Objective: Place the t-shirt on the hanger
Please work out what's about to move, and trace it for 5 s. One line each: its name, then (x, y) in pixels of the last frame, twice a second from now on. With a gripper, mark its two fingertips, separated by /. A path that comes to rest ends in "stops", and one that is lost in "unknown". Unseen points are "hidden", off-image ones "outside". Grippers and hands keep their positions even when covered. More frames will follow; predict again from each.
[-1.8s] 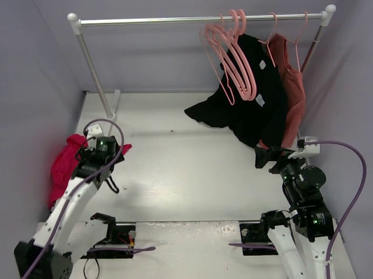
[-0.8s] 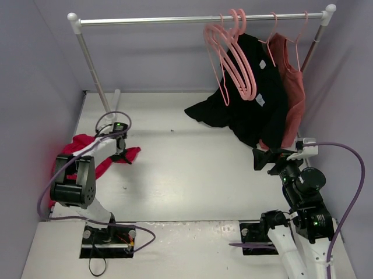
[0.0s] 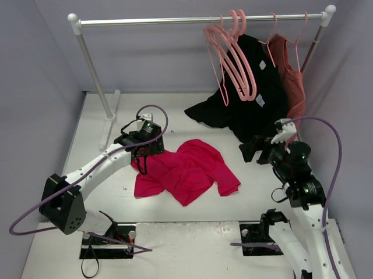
red t-shirt: (184, 170) (180, 171) (174, 172) (171, 172) (170, 163) (169, 153) (169, 156) (169, 158) (170, 158) (171, 149) (172, 135)
robot's left gripper: (147, 151)/(161, 150) (139, 176)/(150, 173) (129, 182)/(139, 179) (121, 161)/(133, 157) (130, 164)/(130, 164) (107, 150)/(107, 150) (116, 183)/(125, 178) (145, 127)/(154, 127) (170, 145)/(178, 147) (168, 135)/(169, 135) (134, 131)/(139, 131)
robot's right gripper: (241, 145)/(257, 143) (211, 159)/(226, 157) (202, 174)/(216, 171) (191, 149)/(204, 143) (199, 151)/(199, 151) (210, 123)/(211, 123) (210, 159)/(217, 156) (207, 164)/(220, 161) (209, 171)/(225, 171) (209, 156)/(209, 156) (201, 138)/(202, 137)

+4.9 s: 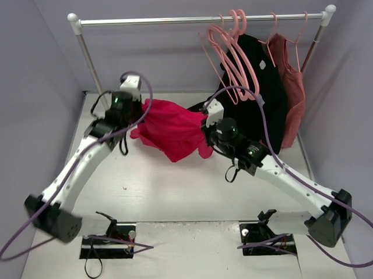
red t-shirt: (173, 128) (168, 157) (168, 158) (168, 158) (167, 154) (168, 143) (172, 131) (174, 129) (172, 149) stops
robot's left gripper: (141, 111)/(142, 111) (128, 167)/(141, 166) (149, 156)/(160, 155) (153, 151)/(164, 150) (160, 150)/(160, 150) (149, 117)/(149, 117) (127, 66)/(127, 66) (135, 144)/(137, 143) (123, 157)/(135, 153) (123, 155)/(137, 153) (126, 157)/(139, 156)
robot's right gripper: (202, 129)/(202, 129) (202, 170)/(212, 165) (194, 176)/(206, 170) (189, 180)/(200, 172) (193, 174)/(194, 174) (196, 141)/(196, 141) (199, 77)/(199, 76) (188, 149)/(189, 147) (186, 177)/(196, 164) (218, 82)/(239, 76) (221, 80)/(239, 76)

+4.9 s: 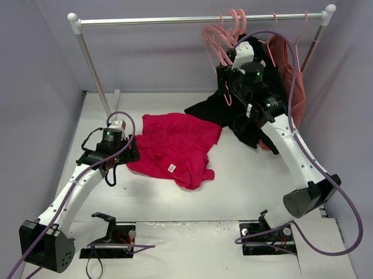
thin pink wire hanger: (219, 63) (219, 62) (214, 61) (207, 54) (196, 100) (192, 143) (191, 148) (188, 151) (185, 154) (183, 153) (179, 158)
robot's left gripper: (125, 157)/(138, 155) (127, 158)/(140, 157) (128, 158)/(141, 157) (128, 158)/(141, 157) (132, 160)/(142, 158) (142, 163)/(151, 161) (148, 164)/(156, 162) (150, 147)/(150, 147) (149, 137)/(149, 137) (146, 139)/(146, 139) (150, 136)/(150, 136)
robot's right gripper: (220, 80)/(239, 75) (219, 83)/(230, 80) (221, 82)/(221, 81) (219, 73)/(219, 73) (209, 130)/(209, 129) (211, 163)/(211, 162) (210, 167)/(211, 166) (207, 168)/(207, 168) (202, 174)/(203, 174) (201, 171)/(201, 170) (194, 180)/(195, 179)

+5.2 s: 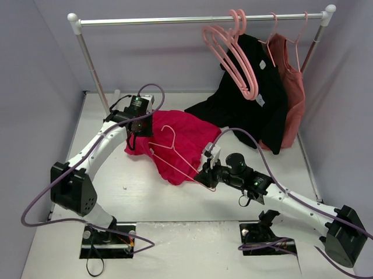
red t-shirt: (173, 142) (173, 140) (174, 140) (177, 140) (179, 140) (178, 138) (175, 135) (174, 136) (170, 138) (169, 139) (165, 140)
thin pink wire hanger: (177, 160) (177, 150) (177, 147) (175, 144) (173, 137) (172, 130) (172, 126) (170, 128) (166, 133) (164, 134) (161, 137)
robot's left gripper: (151, 134)/(151, 134) (142, 127)/(142, 127) (144, 128)/(144, 128) (159, 130)/(159, 130) (166, 127)/(166, 127) (176, 123)/(176, 123) (170, 119)/(179, 124) (142, 110)/(153, 117) (142, 103)/(148, 110) (151, 114)/(154, 122) (155, 120)/(157, 126)
robot's right gripper: (194, 178)/(194, 177) (194, 167)/(195, 166) (195, 166)/(195, 166) (190, 166)/(190, 166) (189, 158)/(189, 157) (187, 151)/(187, 150) (190, 142)/(190, 142) (189, 145)/(189, 144) (186, 150)/(186, 150) stops

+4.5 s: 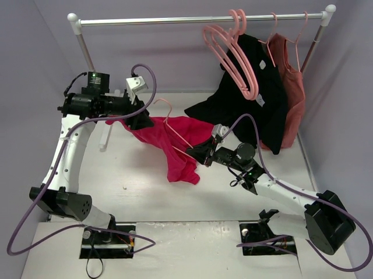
red t-shirt: (169, 139) (164, 140) (162, 140) (160, 148) (158, 156) (157, 160) (156, 163) (156, 163) (156, 163) (158, 162) (161, 162)
thin pink wire hanger: (164, 134) (161, 138) (157, 138) (155, 140) (152, 146) (151, 155) (151, 160) (152, 160) (153, 161) (156, 162) (159, 162)
robot's left gripper: (151, 115)/(155, 123) (155, 121)/(157, 127) (157, 125)/(158, 129) (161, 134)/(161, 134) (162, 141)/(162, 142) (152, 145)/(153, 146) (153, 153)/(153, 153) (154, 153)/(154, 154) (154, 153)/(154, 154) (157, 157)/(157, 158) (159, 159)/(159, 160)
robot's right gripper: (186, 150)/(186, 150) (184, 152)/(184, 151) (183, 150)/(183, 149) (182, 146)/(186, 139) (197, 137)/(205, 134) (192, 153)/(198, 153) (185, 160)/(191, 160) (180, 162)/(186, 163) (181, 171)/(181, 171) (199, 155)/(199, 155) (205, 148)/(205, 148)

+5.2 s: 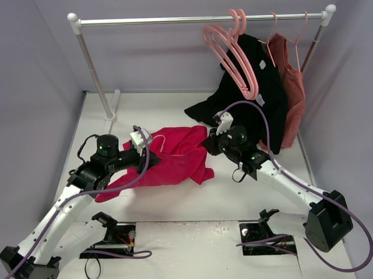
red t-shirt: (161, 162) (164, 133) (165, 135) (167, 144) (172, 146) (178, 147) (179, 150) stops
thin pink wire hanger: (160, 161) (159, 119) (166, 120) (172, 129) (176, 128) (180, 130) (181, 133) stops
robot's left gripper: (160, 157)/(160, 158) (161, 108)/(162, 109) (169, 119)/(169, 119) (174, 126)/(175, 126) (176, 126)/(176, 127) (182, 128)/(182, 129) (182, 131)/(182, 132) (182, 133)/(182, 133) stops
robot's right gripper: (202, 143)/(202, 143) (186, 105)/(186, 104) (193, 97)/(193, 97) (187, 111)/(187, 111) (187, 126)/(188, 126) (191, 128)/(192, 126) (197, 120)/(203, 112) (209, 130)/(215, 118) (220, 131)/(225, 119) (226, 138)/(231, 126) (223, 135)/(226, 127)

